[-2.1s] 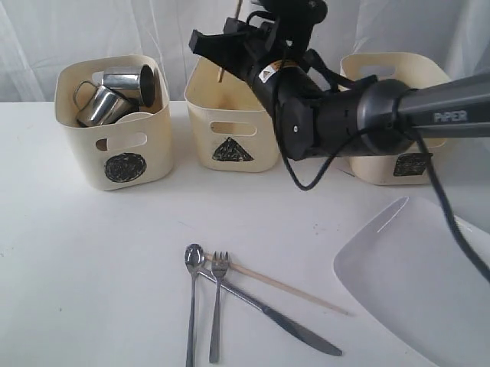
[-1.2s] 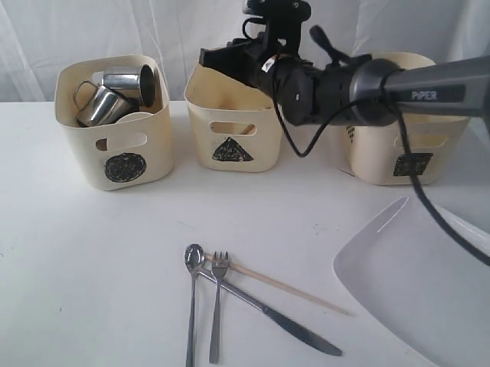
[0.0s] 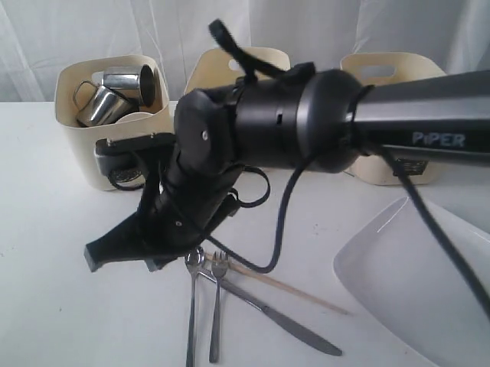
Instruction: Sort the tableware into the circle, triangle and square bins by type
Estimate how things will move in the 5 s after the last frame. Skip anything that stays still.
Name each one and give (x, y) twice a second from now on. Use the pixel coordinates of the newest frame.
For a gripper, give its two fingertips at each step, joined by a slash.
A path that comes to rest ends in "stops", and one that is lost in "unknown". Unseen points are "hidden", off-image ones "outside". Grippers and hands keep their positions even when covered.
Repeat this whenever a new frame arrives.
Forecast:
metal spoon: (192, 306) (192, 306) (192, 306) (167, 269) (141, 231) (169, 178) (209, 120) (249, 62) (252, 70) (245, 95) (238, 119)
metal fork: (217, 305) (217, 305) (217, 305) (225, 302) (233, 298) stops
wooden chopstick: (276, 284) (276, 284) (276, 284) (271, 282) (265, 279) stops
robot's right gripper: (149, 262)/(149, 262) (182, 309)/(182, 309) (173, 304)/(199, 290) (187, 303)/(191, 301) (154, 259)/(158, 258) (173, 38)/(177, 38) outside (260, 33)/(263, 34) (255, 33)/(268, 37) (260, 41)/(261, 41) (224, 244)/(224, 244)

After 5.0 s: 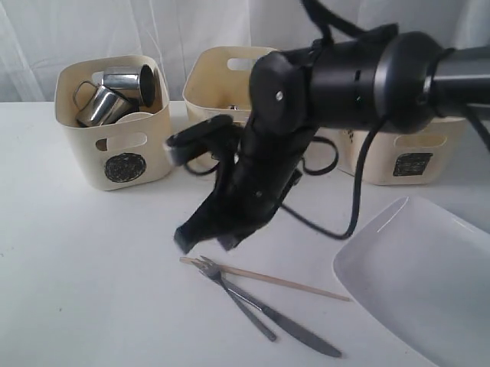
metal fork: (234, 297) (234, 297) (234, 297) (234, 297) (234, 296) (227, 280) (225, 189) (226, 156) (230, 189) stops
robot's right gripper: (224, 244)/(224, 244) (193, 301)/(206, 284) (213, 301)/(229, 274) (211, 284)/(229, 261) (208, 291)/(220, 277) (202, 271)/(215, 256) (181, 166)/(197, 156) (235, 64)/(235, 63) (265, 33)/(266, 33) (229, 162)/(229, 162) (218, 200)/(234, 183)

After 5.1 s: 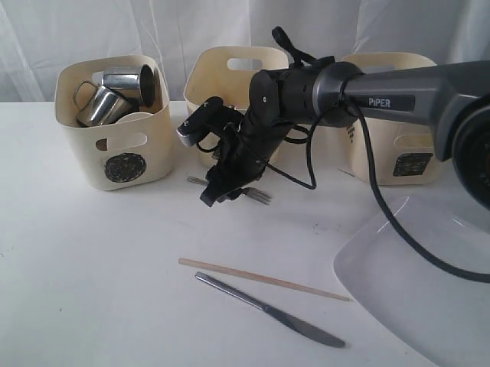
metal fork: (230, 190) (230, 190) (228, 195) (226, 202) (207, 134) (189, 66) (209, 31) (233, 61) hidden hidden hidden
robot's right gripper: (215, 198)/(235, 177) (235, 203)/(259, 186) (237, 214)/(251, 205) (236, 222)/(249, 212) (235, 228)/(248, 219) (198, 130)/(216, 124) (197, 53)/(213, 46) (238, 74)/(259, 68) (236, 83)/(262, 76) (265, 163)/(265, 163) (246, 273)/(246, 273)

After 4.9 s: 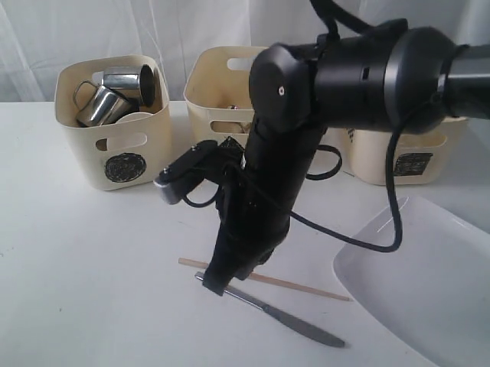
wooden chopstick: (264, 279) (264, 279) (264, 279) (264, 279) (254, 270) (228, 147) (266, 39) (281, 28) (249, 84) (237, 127) (237, 127)
robot's right gripper: (236, 272)/(236, 272) (253, 284)/(256, 253) (238, 287)/(241, 257) (234, 286)/(238, 263) (235, 277)/(235, 272) (183, 133)/(187, 129) outside outside outside/(291, 6) (303, 60)/(304, 60) (271, 264)/(272, 264)

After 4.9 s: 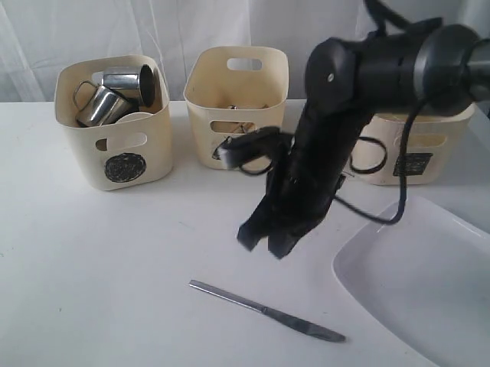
metal table knife: (267, 311) (267, 311) (269, 307) (270, 266) (264, 182) (258, 98) (282, 54) hidden hidden hidden hidden
robot's right gripper: (277, 248)/(277, 248) (231, 281)/(244, 257) (235, 313)/(247, 288) (247, 311)/(250, 303) (208, 232)/(212, 224) (223, 85)/(231, 85) (294, 21)/(301, 24) (301, 6)/(307, 10) (287, 35)/(303, 42) (278, 41)/(281, 42) (377, 81)/(377, 81)

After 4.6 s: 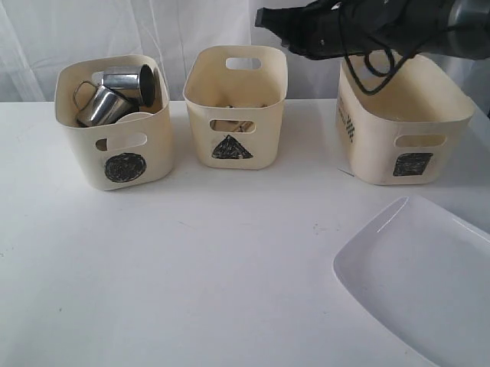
white square plate: (447, 295) (447, 295) (447, 295) (447, 295) (447, 295) (447, 295) (433, 293) (366, 284) (318, 272) (280, 253) (270, 166)
robot's right gripper: (287, 42)/(288, 42) (424, 115)/(424, 115) outside (472, 252)/outside outside outside outside (451, 282)/(459, 285) (403, 246)/(405, 246) (364, 219)/(366, 219) (357, 164)/(358, 166)

